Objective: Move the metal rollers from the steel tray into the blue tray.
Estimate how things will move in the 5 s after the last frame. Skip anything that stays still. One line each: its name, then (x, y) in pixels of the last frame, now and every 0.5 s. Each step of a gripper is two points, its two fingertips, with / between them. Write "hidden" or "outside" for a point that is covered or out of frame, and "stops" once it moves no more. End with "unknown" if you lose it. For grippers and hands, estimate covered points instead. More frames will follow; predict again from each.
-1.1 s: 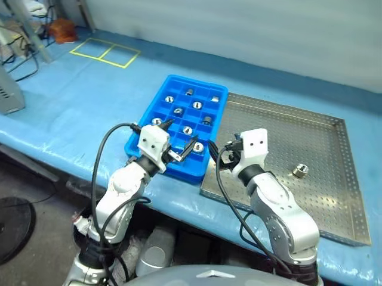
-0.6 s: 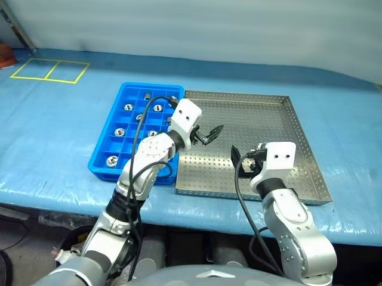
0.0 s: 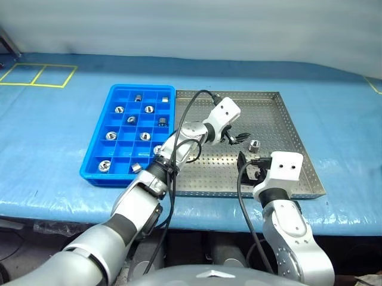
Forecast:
metal roller: (254, 146) (243, 142) (230, 137) hidden hidden (209, 132) (211, 131) (221, 94) (176, 84) (152, 101) (144, 124)
left gripper: (234, 121)/(251, 135) (225, 123)/(240, 135) (223, 125)/(240, 137) (221, 120)/(238, 133) (216, 120)/(231, 131) (208, 128)/(219, 135) (207, 128)/(218, 135) (215, 91)/(232, 97) (169, 82)/(187, 84) (145, 100)/(162, 101) (138, 123)/(154, 124)
right gripper: (241, 151)/(272, 155) (250, 158)/(280, 164) (256, 162)/(285, 170) (259, 163)/(288, 171) (262, 163)/(290, 171) (262, 163)/(291, 171) (262, 163)/(290, 171) (240, 151)/(269, 154) (211, 141)/(240, 140) (201, 142)/(230, 138) (201, 144)/(229, 140)

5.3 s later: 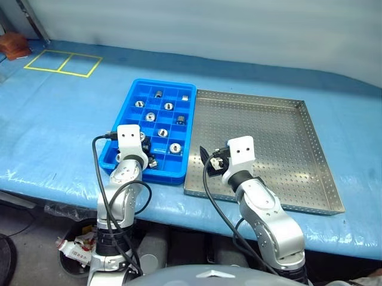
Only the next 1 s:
left gripper: (134, 136)/(149, 138) (146, 124)/(169, 128) (162, 112)/(187, 123)
right gripper: (201, 146)/(229, 142) (208, 146)/(236, 143) (219, 146)/(248, 145)

